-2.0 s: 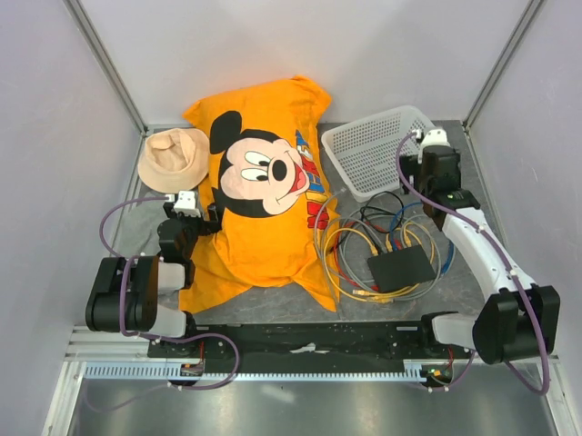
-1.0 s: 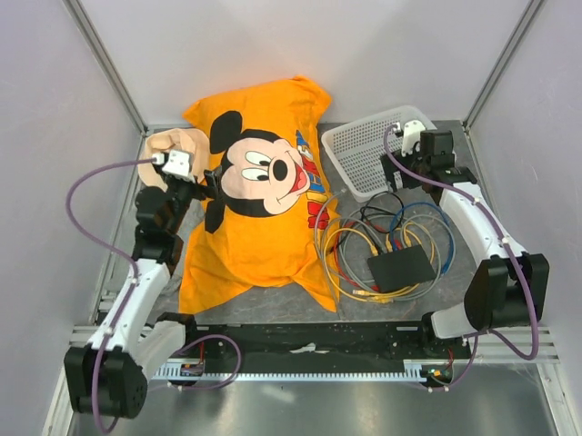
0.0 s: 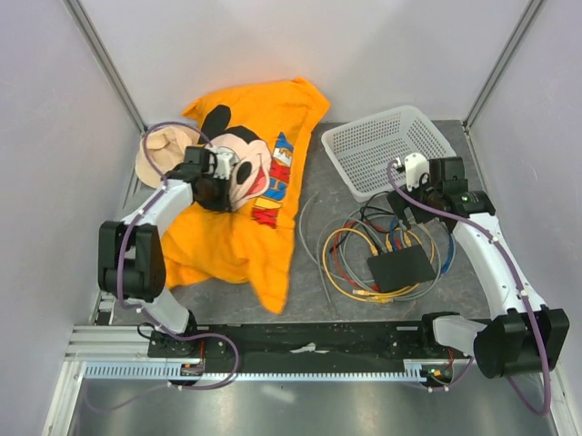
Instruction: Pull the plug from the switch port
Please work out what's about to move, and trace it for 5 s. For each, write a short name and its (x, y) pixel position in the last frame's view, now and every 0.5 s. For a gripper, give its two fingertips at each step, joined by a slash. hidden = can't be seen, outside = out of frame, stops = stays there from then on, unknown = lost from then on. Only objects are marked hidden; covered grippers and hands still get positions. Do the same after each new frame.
orange Mickey Mouse shirt: (242, 191) (231, 200) stops
white plastic basket: (387, 152) (387, 152) (387, 152) (387, 152) (387, 152) (387, 152) (412, 140) stops
black network switch: (401, 269) (401, 269) (401, 269) (401, 269) (386, 270) (372, 270) stops
short yellow ethernet cable: (347, 264) (347, 264) (347, 264) (347, 264) (339, 260) (322, 252) stops
robot's left gripper: (229, 209)/(229, 209) (263, 200)/(267, 204) (334, 277)/(334, 277) (355, 274)/(355, 274) (342, 253)/(342, 253) (334, 170)/(334, 170) (356, 157)/(356, 157) (300, 174)/(300, 174) (305, 282)/(305, 282) (341, 293)/(341, 293) (352, 288)/(352, 288)
robot's right gripper: (399, 219)/(425, 204) (406, 226)/(432, 211) (435, 246)/(440, 245) (443, 271)/(444, 270) (423, 278)/(424, 275) (402, 280)/(403, 277) (398, 250)/(402, 244) (397, 238)/(401, 234) (394, 232)/(397, 230) (399, 243)/(402, 241) (397, 247)/(400, 244)

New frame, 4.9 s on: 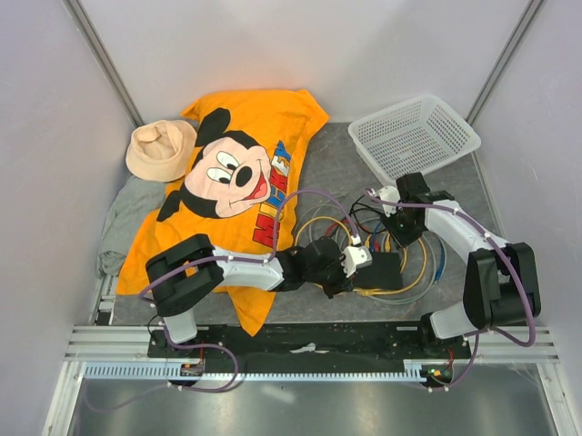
black network switch: (371, 270) (367, 258) (354, 245) (348, 240) (348, 240) (348, 240) (347, 239) (344, 240) stops
short yellow ethernet cable: (321, 252) (328, 228) (344, 208) (350, 200) (350, 200) (349, 201) (351, 201) (358, 204) (366, 210) stops
robot's left gripper: (353, 288)/(353, 288) (342, 264)/(342, 264) (326, 232)/(326, 232) (317, 222)/(317, 222) (315, 247)/(315, 247) (344, 281)/(344, 281) (350, 268)/(350, 268) (328, 264)/(328, 264) (317, 248)/(317, 248) (313, 197)/(323, 211) (314, 205)/(327, 217)
robot's right gripper: (397, 246)/(401, 244) (393, 246)/(397, 244) (377, 250)/(381, 248) (366, 228)/(370, 225) (357, 209)/(358, 208) (352, 201)/(354, 200) (345, 205)/(346, 204) (348, 213)/(350, 212) (365, 197)/(369, 195) (383, 162)/(413, 144) (358, 213)/(376, 204)

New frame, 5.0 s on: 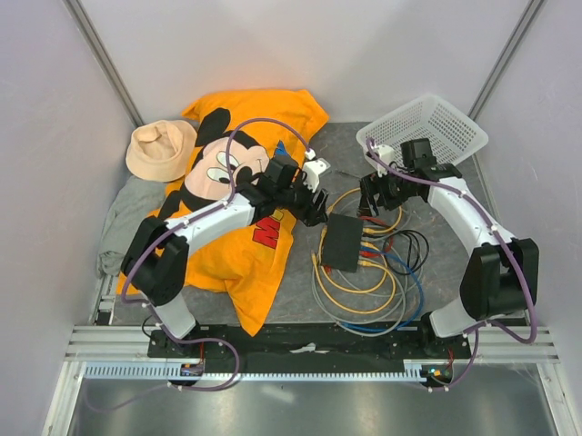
robot's left gripper: (315, 206)/(327, 218) (325, 227)/(327, 230) (339, 227)/(339, 227) stops
robot's right gripper: (358, 214)/(376, 204) (360, 232)/(371, 227) (364, 228)/(373, 224) (363, 232)/(369, 230) (367, 229)/(372, 229) (365, 227)/(370, 228) (364, 226)/(369, 227) (363, 227)/(368, 227) stops

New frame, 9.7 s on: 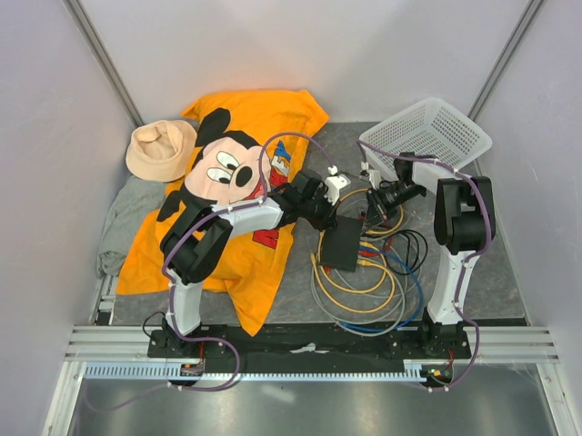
short yellow ethernet cable: (366, 211) (367, 211) (368, 212) (371, 212) (373, 207) (385, 177) (452, 170) (492, 219) (472, 246) stops
robot's left gripper: (336, 225)/(336, 225) (337, 225)/(337, 225) (338, 228)/(338, 228) (338, 228)/(338, 228) (338, 229)/(338, 229) (327, 230)/(327, 230) (321, 229)/(321, 229) (327, 222)/(327, 222) (332, 217)/(332, 217) (329, 227)/(329, 227) (327, 263)/(327, 263)
robot's right gripper: (364, 230)/(364, 230) (365, 230)/(366, 230) (368, 231)/(368, 231) (368, 234)/(368, 234) (374, 228)/(375, 228) (363, 166)/(363, 166) (414, 151)/(415, 151) (447, 218)/(447, 218) (431, 233)/(443, 229) (371, 208)/(385, 201) (353, 221)/(361, 217)

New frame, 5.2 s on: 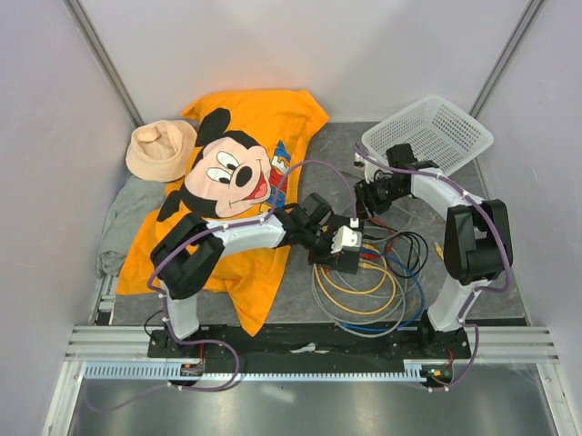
robot's left gripper: (336, 265)/(336, 265) (317, 242)/(317, 242) (327, 271)/(327, 271) (317, 263)/(317, 263) (309, 251)/(309, 251) (334, 243)/(334, 243) (333, 251)/(333, 251) (334, 251)/(334, 251) (336, 254)/(336, 254) stops
robot's right gripper: (353, 220)/(361, 216) (365, 207)/(374, 204) (367, 206)/(371, 205) (351, 212)/(354, 211) (350, 204)/(357, 201) (361, 233)/(370, 230) (360, 232)/(365, 231) (363, 239)/(369, 238) stops

